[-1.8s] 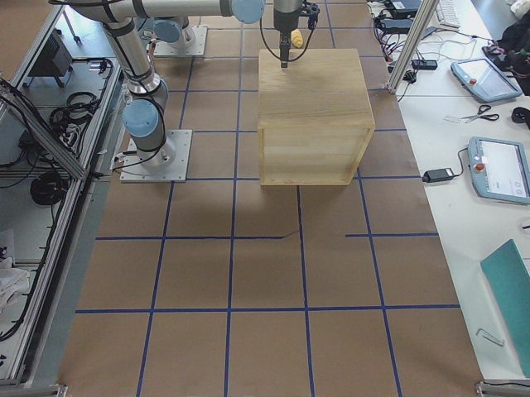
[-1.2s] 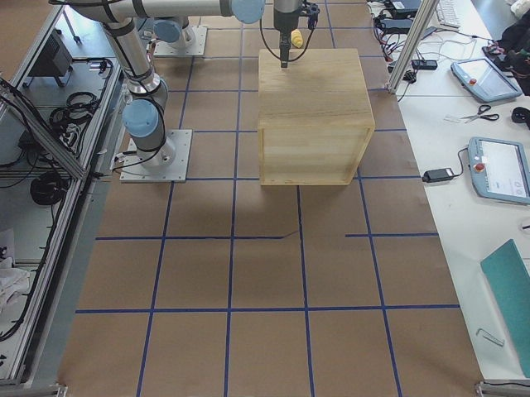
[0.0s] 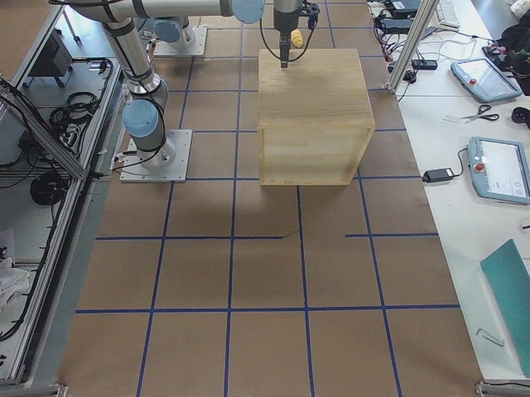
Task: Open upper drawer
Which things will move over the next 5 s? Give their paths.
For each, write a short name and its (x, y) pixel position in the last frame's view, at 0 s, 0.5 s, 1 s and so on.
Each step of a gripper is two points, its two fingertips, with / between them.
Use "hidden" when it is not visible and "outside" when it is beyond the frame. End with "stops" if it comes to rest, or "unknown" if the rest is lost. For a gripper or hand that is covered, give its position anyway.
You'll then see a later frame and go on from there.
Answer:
robot's left gripper: outside outside outside/(287, 3) (290, 9)/(292, 19) (293, 24)/(295, 32) (297, 36)/(300, 43) (297, 45)/(301, 52) (298, 49)/(302, 56) (299, 54)/(303, 62) stops

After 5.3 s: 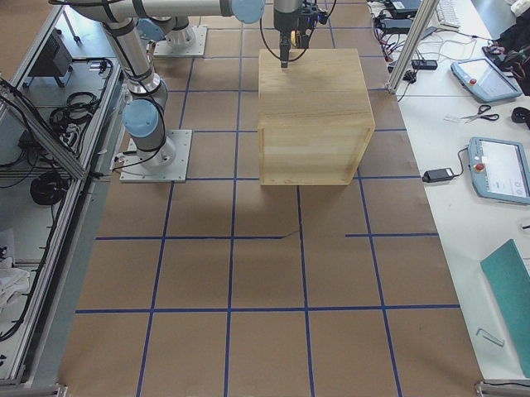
robot's left gripper: (298, 57)/(302, 65) (299, 58)/(302, 66) (300, 57)/(303, 65) (302, 54)/(304, 63) (302, 51)/(304, 60) stops

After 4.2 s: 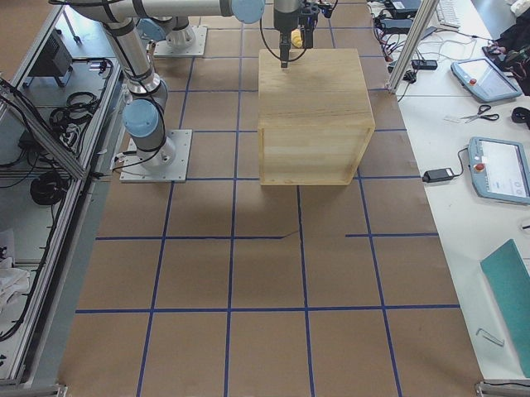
wooden upper drawer: hidden hidden hidden (309, 79) (308, 73) (308, 71) (308, 68) (307, 67) (307, 64) (307, 62) (306, 59)
robot's left gripper: (304, 52)/(307, 59) (305, 50)/(307, 59) (306, 48)/(308, 58) (308, 43)/(310, 53) (309, 39)/(310, 49) (310, 38)/(311, 48) (311, 36)/(312, 46) (312, 34)/(312, 45) (312, 32)/(312, 43) (314, 30)/(314, 40) (314, 27)/(315, 37)

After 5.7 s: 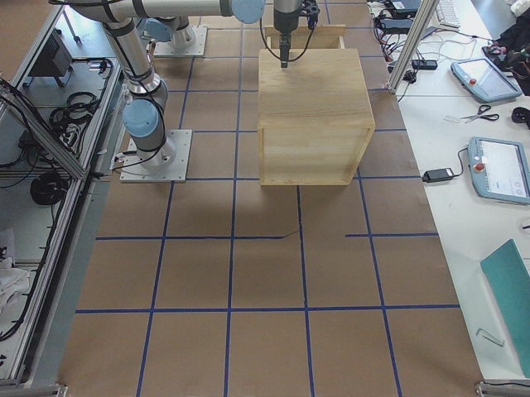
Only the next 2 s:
robot's left gripper: (308, 19)/(310, 29) (303, 3)/(305, 13) outside outside outside

